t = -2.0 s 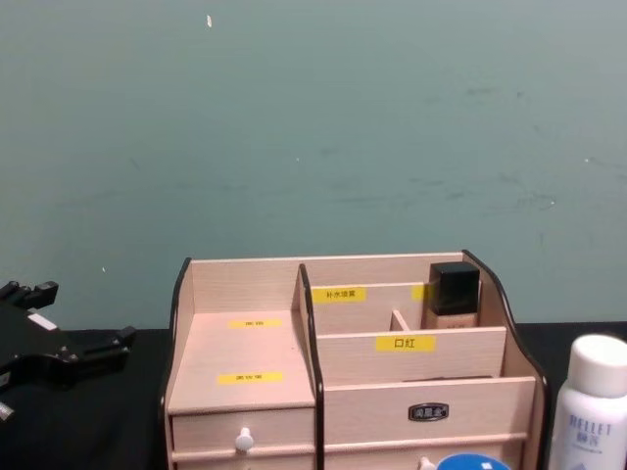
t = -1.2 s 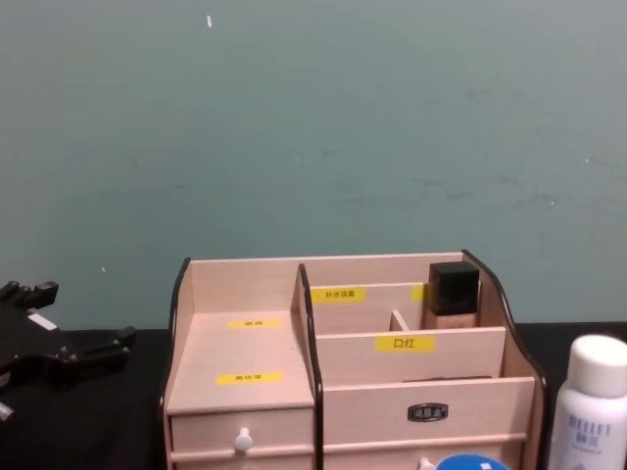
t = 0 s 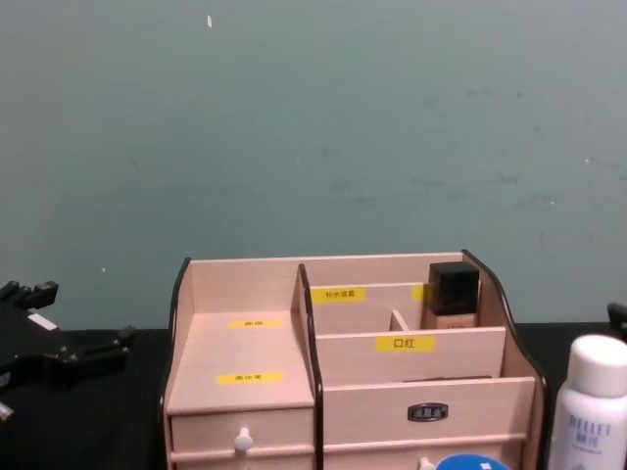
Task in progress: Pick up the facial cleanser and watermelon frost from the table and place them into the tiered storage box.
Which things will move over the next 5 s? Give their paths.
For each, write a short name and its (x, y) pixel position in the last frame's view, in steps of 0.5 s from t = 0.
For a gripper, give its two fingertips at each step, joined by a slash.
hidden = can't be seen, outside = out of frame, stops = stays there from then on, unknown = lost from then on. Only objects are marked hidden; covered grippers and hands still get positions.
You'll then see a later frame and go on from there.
robot's right gripper: (618, 315)/outside outside outside outside outside outside (600, 446)/outside (570, 439)/(625, 395) (543, 429)/(600, 388) (535, 431)/(592, 389) (542, 424)/(585, 392)

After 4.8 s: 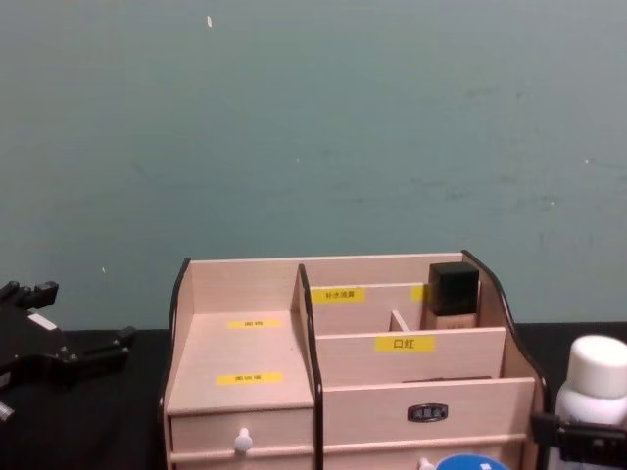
white spray bottle: (589, 436) (589, 436) (584, 428) (572, 374) (532, 270) (459, 210) (405, 211) (384, 220) (370, 228) (365, 236) (362, 252)
robot's right gripper: (538, 428)/(590, 390) (548, 420)/(581, 395) (544, 416)/(577, 392) (531, 366)/(561, 340) (487, 245)/(515, 213) (416, 183)/(447, 160) (367, 188)/(399, 171) (346, 200)/(378, 184) (337, 204)/(368, 189) (333, 213)/(364, 198) (330, 227)/(361, 212)

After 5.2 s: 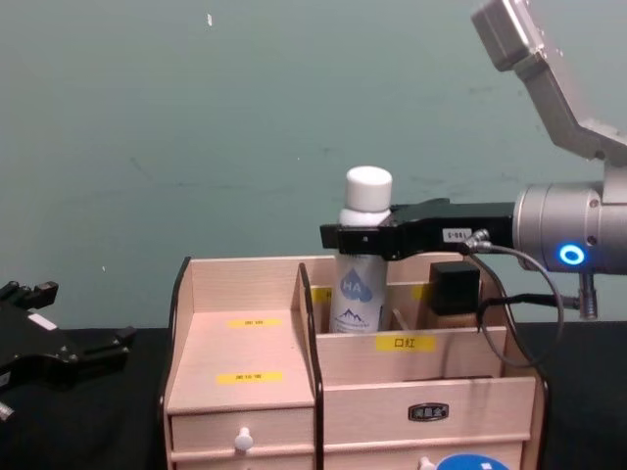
white spray bottle: (362, 258) (361, 278) (359, 285) (353, 298) stops
robot's right gripper: (329, 235)/(360, 220) (328, 257)/(359, 242) (327, 268)/(357, 252) (323, 268)/(362, 248) (322, 265)/(373, 239) (358, 253)/(410, 225) (419, 347)/(471, 312) (462, 468)/(513, 416) outside/(546, 467) outside/(528, 457) outside/(511, 461)

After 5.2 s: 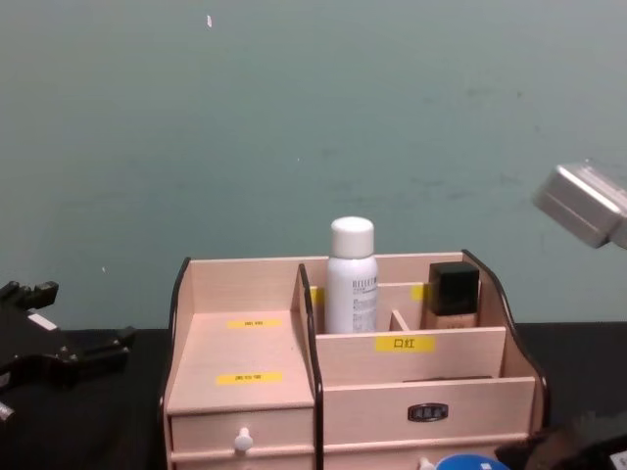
clear jar with blue lid: (472, 467) (472, 467) (472, 467) (471, 467) (461, 466) (442, 461) (368, 424) (297, 374) (273, 343) (259, 317) (255, 322)
robot's right gripper: outside/(505, 461) outside/(499, 464) outside/(502, 465) outside outside outside/(473, 439) (356, 419)/(392, 373) (281, 368)/(320, 323) (247, 323)/(288, 286) (241, 309)/(281, 276) (238, 313)/(278, 282)

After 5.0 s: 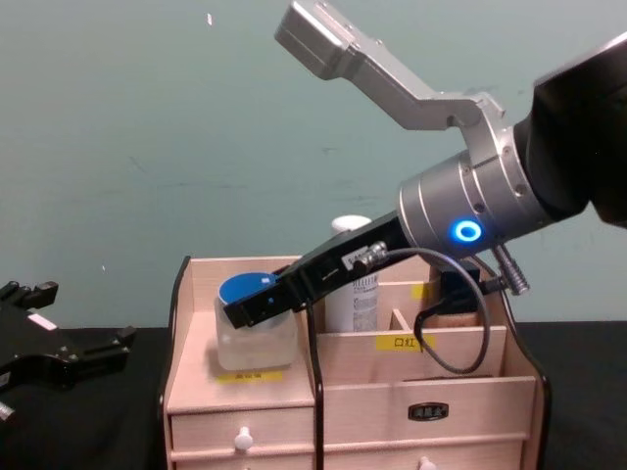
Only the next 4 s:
clear jar with blue lid: (255, 322) (253, 333) (252, 338) stops
robot's right gripper: (238, 313)/(278, 282) (236, 324)/(276, 293) (230, 318)/(286, 275) (244, 225)/(307, 188) (398, 147)/(467, 125) (500, 178)/(570, 162) (531, 213)/(602, 195) (537, 229)/(608, 210) (536, 227)/(607, 208)

